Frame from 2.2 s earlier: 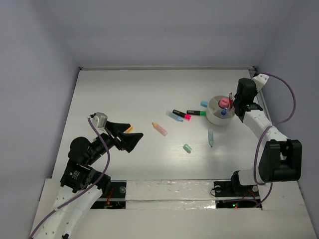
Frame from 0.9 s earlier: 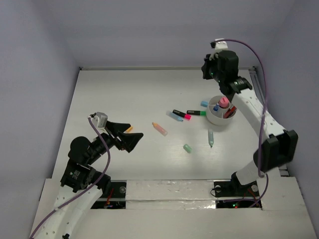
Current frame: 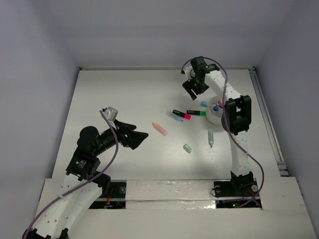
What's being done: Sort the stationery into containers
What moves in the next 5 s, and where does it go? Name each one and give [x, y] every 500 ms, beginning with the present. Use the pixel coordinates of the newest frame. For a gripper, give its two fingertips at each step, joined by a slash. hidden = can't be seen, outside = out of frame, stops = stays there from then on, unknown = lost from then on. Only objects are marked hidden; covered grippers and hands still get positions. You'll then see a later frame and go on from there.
light blue highlighter cap: [204, 104] [204, 104] [205, 104] [204, 99] [202, 78] [172, 128] [171, 152] stops
left gripper: [136, 127]/[149, 134] [138, 126]/[150, 134] [138, 126]/[150, 134] [138, 126]/[150, 134] [138, 126]/[150, 133] [136, 124]/[148, 131] [130, 122]/[145, 128] [128, 121]/[143, 127] stops
right gripper: [193, 100]/[204, 93] [200, 101]/[210, 94] [201, 103]/[208, 97] [202, 100]/[207, 97] [199, 80]/[204, 77] [170, 129]/[175, 126] [168, 154]/[174, 149] [167, 149]/[177, 143] [169, 121]/[177, 115] [171, 120]/[179, 114] [172, 122]/[179, 116]

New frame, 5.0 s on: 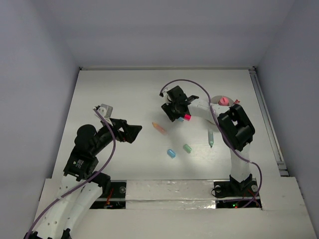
light blue highlighter: [175, 117] [174, 119] [173, 122] [156, 131] [148, 139] hidden hidden hidden [132, 130] [131, 133] [133, 135]
left gripper: [127, 121]/[142, 127] [127, 121]/[142, 127] [127, 121]/[142, 127] [123, 115]/[141, 125] [126, 114]/[143, 126] [131, 119]/[142, 128] [133, 123]/[139, 128] [131, 122]/[134, 125] [128, 120]/[130, 122] [127, 122]/[129, 124] [129, 123]/[131, 126]
right gripper: [172, 122]/[179, 116] [173, 123]/[177, 119] [172, 125]/[176, 121] [154, 133]/[158, 129] [146, 142]/[150, 137] [141, 138]/[146, 134] [139, 139]/[143, 133] [142, 143]/[145, 133] [144, 147]/[147, 132] [139, 146]/[141, 133] [134, 140]/[135, 131]

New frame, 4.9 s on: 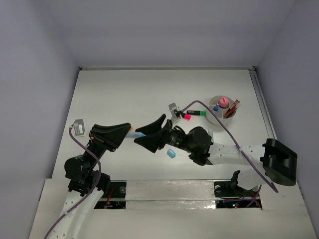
light blue highlighter: [133, 135] [133, 135] [142, 127] [158, 148] [151, 155] [142, 152] [142, 151] [140, 143] [137, 128] [136, 124] [136, 123]
left gripper: [129, 123]/[131, 126] [129, 123]/[131, 126] [132, 123]/[138, 130] [137, 141]/[142, 150] [140, 153]/[144, 163] [139, 156]/[144, 163] [139, 157]/[143, 161] [137, 150]/[141, 154] [136, 135]/[141, 138] [136, 132]/[140, 134] [136, 131]/[140, 133]
right gripper: [134, 141]/[135, 130] [134, 138]/[136, 132] [145, 129]/[148, 124] [161, 149]/[162, 143] [154, 154]/[154, 149] [144, 152]/[143, 147] [144, 152]/[142, 147] [148, 142]/[151, 126] [166, 145]/[172, 140] [169, 154]/[177, 149] [169, 157]/[178, 151]

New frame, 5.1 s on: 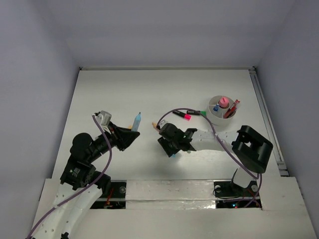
light blue highlighter cap: [171, 153] [173, 154] hidden [146, 99] [138, 100] [134, 103] [133, 103] [133, 102] [134, 104] [131, 109] [130, 112]
light blue highlighter: [136, 123] [136, 123] [136, 123] [134, 120] [132, 117] [132, 117] [132, 117] [132, 117] [132, 117] [130, 117] [130, 120]
left gripper: [136, 131]/[140, 133] [136, 131]/[140, 133] [136, 131]/[140, 133] [134, 128]/[139, 130] [132, 125]/[137, 127] [132, 124]/[136, 127] [132, 124]/[136, 126] [132, 124]/[136, 126] [132, 124]/[136, 126] [130, 124]/[135, 126] [130, 127]/[135, 129]
right gripper: [169, 157]/[177, 151] [169, 155]/[175, 151] [161, 127]/[162, 121] [148, 103]/[144, 93] [140, 103]/[136, 93] [136, 106]/[132, 96] [135, 105]/[130, 96] [136, 104]/[131, 95] [137, 106]/[132, 97] [134, 111]/[129, 101] [133, 114]/[128, 105]

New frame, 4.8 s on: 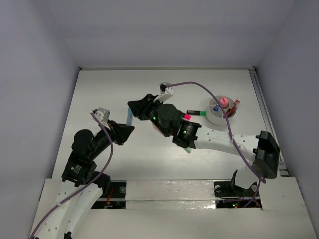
light blue highlighter cap: [130, 110] [131, 115] [131, 122] [135, 123] [134, 129] [135, 133] [144, 133] [169, 113] [214, 89] hidden hidden
light blue highlighter: [130, 118] [130, 123] [130, 129] [133, 130] [132, 136] [134, 140] [141, 140] [166, 120] [211, 93] hidden hidden
left gripper: [130, 125]/[135, 127] [130, 130]/[135, 132] [130, 137]/[135, 139] [132, 137]/[137, 140] [132, 142]/[137, 145] [133, 146]/[138, 149] [129, 133]/[137, 137] [126, 123]/[135, 128] stops
right gripper: [133, 112]/[128, 103] [134, 117]/[128, 108] [133, 124]/[128, 115] [137, 125]/[133, 116] [136, 130]/[131, 122] [138, 134]/[133, 126] [146, 134]/[141, 127] [171, 115]/[167, 108] [215, 93]/[212, 88] [217, 93]/[213, 89] [215, 94]/[211, 91]

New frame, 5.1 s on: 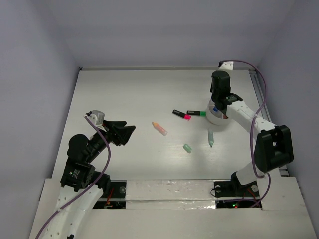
light blue highlighter: hidden hidden [214, 102] hidden hidden [214, 110] hidden hidden hidden hidden hidden
black highlighter with pink cap: [182, 115] [182, 115] [182, 115] [182, 115] [182, 115] [182, 115] [182, 115] [182, 115] [182, 115] [181, 115] [184, 96]
red pen: [232, 109] hidden hidden hidden hidden hidden hidden [221, 98] [221, 98] [221, 98] hidden
right gripper: [215, 95]/[211, 91] [214, 98]/[209, 95] [216, 100]/[211, 96] [215, 105]/[211, 102] [214, 111]/[210, 108] [210, 107]/[219, 104] [205, 112]/[214, 108] [184, 114]/[193, 110] [175, 116]/[182, 110] [175, 114]/[180, 110] [180, 94]/[185, 92]

